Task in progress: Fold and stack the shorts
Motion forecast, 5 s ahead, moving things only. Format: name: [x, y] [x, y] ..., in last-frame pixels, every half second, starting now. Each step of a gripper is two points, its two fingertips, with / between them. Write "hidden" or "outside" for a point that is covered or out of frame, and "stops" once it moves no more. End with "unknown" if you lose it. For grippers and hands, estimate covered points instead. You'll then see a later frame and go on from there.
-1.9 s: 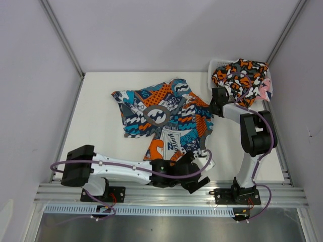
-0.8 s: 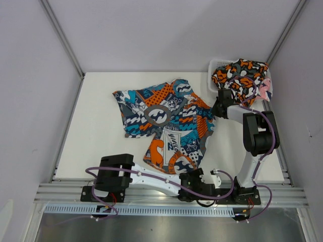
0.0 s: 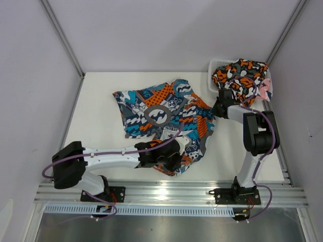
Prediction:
blue and orange patchwork shorts: [169, 120] [169, 121] [170, 122] [170, 122] [170, 122] [170, 122] [171, 122] [174, 121] [177, 123] [179, 127] [180, 128]
robot's left gripper: [178, 166]/[180, 167] [173, 168]/[181, 175] [183, 172]/[190, 182] [196, 179]/[201, 192] [187, 172]/[192, 184] [184, 174]/[186, 179] [185, 179]/[185, 179] [172, 172]/[172, 172] [171, 174]/[171, 174] [166, 169]/[166, 169] [151, 131]/[151, 131]
robot's right gripper: [214, 113]/[214, 113] [214, 113]/[214, 113] [214, 113]/[214, 113] [214, 113]/[214, 113] [214, 113]/[214, 113] [213, 113]/[213, 113] [217, 114]/[217, 114] [227, 115]/[227, 115] [229, 118]/[229, 118] [235, 127]/[235, 127] [231, 129]/[231, 129]

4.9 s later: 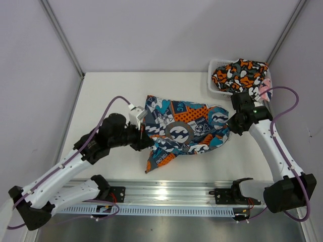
blue and orange patchwork shorts: [181, 130] [180, 126] [179, 123] [180, 119] [179, 117] [179, 119] [180, 120] [180, 118] stops
robot's left gripper: [154, 142]/[154, 142] [145, 113]/[145, 113] [148, 100]/[148, 100] [149, 98]/[149, 98] [149, 99]/[149, 99] [146, 118]/[146, 118] [149, 120]/[149, 120] [150, 105]/[150, 105] [148, 104]/[152, 103] [137, 96]/[150, 93] [150, 119]/[162, 119]
robot's right gripper: [231, 129]/[231, 129] [235, 124]/[235, 124] [235, 120]/[235, 120] [233, 106]/[233, 106] [233, 110]/[233, 110] [235, 125]/[235, 125] [236, 127]/[236, 127] [234, 115]/[234, 115] [227, 100]/[232, 110] [226, 93]/[234, 105] [208, 103]/[208, 103]

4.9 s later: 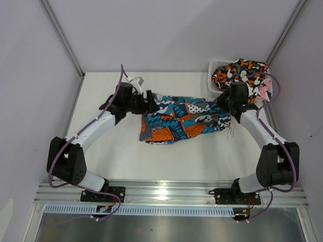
blue and orange patchwork shorts: [181, 117] [181, 117] [181, 117] [181, 117] [180, 118] [177, 121] [175, 125] [173, 126] [172, 127] stops
robot's left gripper: [147, 109]/[159, 109] [162, 132]/[172, 135] [165, 131]/[178, 139] [169, 136]/[177, 146] [171, 142]/[171, 142] [167, 151]/[167, 151] [163, 153]/[163, 153] [160, 150]/[160, 150] [157, 154]/[157, 154] stops
robot's right gripper: [215, 101]/[217, 103] [196, 111]/[196, 111] [194, 111]/[194, 111] [193, 110]/[193, 110] [192, 108]/[192, 108] [193, 107]/[193, 107] [189, 96]/[194, 98] [188, 99]/[198, 98] [186, 113]/[195, 109] [188, 115]/[193, 112] [191, 113]/[191, 113]

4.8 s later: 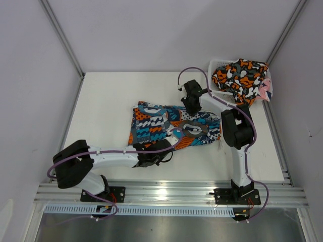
blue and orange patchwork shorts: [171, 128] [171, 128] [171, 128] [171, 128] [171, 128] [171, 129] [171, 129] [170, 129] [169, 129] [169, 129] [163, 129]
robot's left gripper: [158, 154]/[158, 154] [158, 155]/[158, 155] [159, 156]/[159, 156] [158, 156]/[162, 159] [161, 152]/[170, 161] [176, 134]/[187, 140] [189, 126]/[200, 131] [191, 128]/[200, 132] [190, 128]/[198, 132] [188, 128]/[196, 132] [180, 130]/[188, 134]
robot's right gripper: [190, 114]/[192, 113] [193, 108]/[193, 108] [192, 105]/[196, 103] [198, 99]/[210, 98] [212, 124]/[225, 131] [213, 127]/[221, 137] [212, 126]/[218, 136] [208, 124]/[214, 133] [213, 131]/[214, 131] [205, 126]/[219, 130] [214, 126]/[221, 131]

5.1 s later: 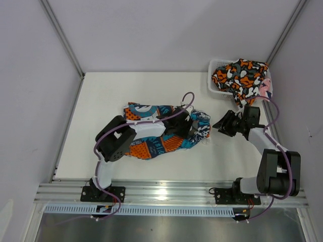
robot's left gripper: [178, 130]/[187, 134] [172, 129]/[183, 134] [175, 125]/[187, 130] [183, 121]/[194, 126] [194, 129]/[199, 132] [193, 131]/[195, 132] [192, 132]/[194, 132] [190, 134]/[191, 135] [187, 135]/[188, 136] stops
robot's right gripper: [213, 126]/[218, 130] [205, 126]/[206, 126] [199, 135]/[199, 135] [204, 120]/[210, 125] [209, 124]/[216, 131] [205, 124]/[213, 132] [205, 114]/[214, 121] [197, 113]/[206, 117] [197, 121]/[203, 125] [194, 126]/[201, 130] [191, 133]/[196, 136]

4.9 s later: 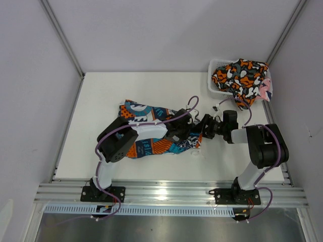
blue and orange patchwork shorts: [156, 130] [156, 130] [162, 130] [168, 131] [170, 132] [170, 131] [172, 131] [176, 132] [178, 133] [175, 133] [172, 133]
robot's left gripper: [186, 136]/[188, 136] [186, 136]/[188, 136] [179, 131]/[188, 136] [165, 124]/[176, 125] [177, 119]/[187, 119] [185, 119]/[194, 119] [186, 120]/[196, 118] [168, 104]/[179, 102] [139, 135]/[152, 133] [136, 145]/[148, 143] [141, 146]/[149, 145]
robot's right gripper: [191, 131]/[197, 134] [193, 136]/[196, 139] [201, 136]/[201, 136] [213, 140]/[213, 140] [212, 139]/[212, 139] [209, 132]/[209, 132] [212, 131]/[212, 131] [220, 132]/[220, 132] [212, 122]/[212, 122] [194, 119]/[194, 119] [175, 120]/[175, 120]

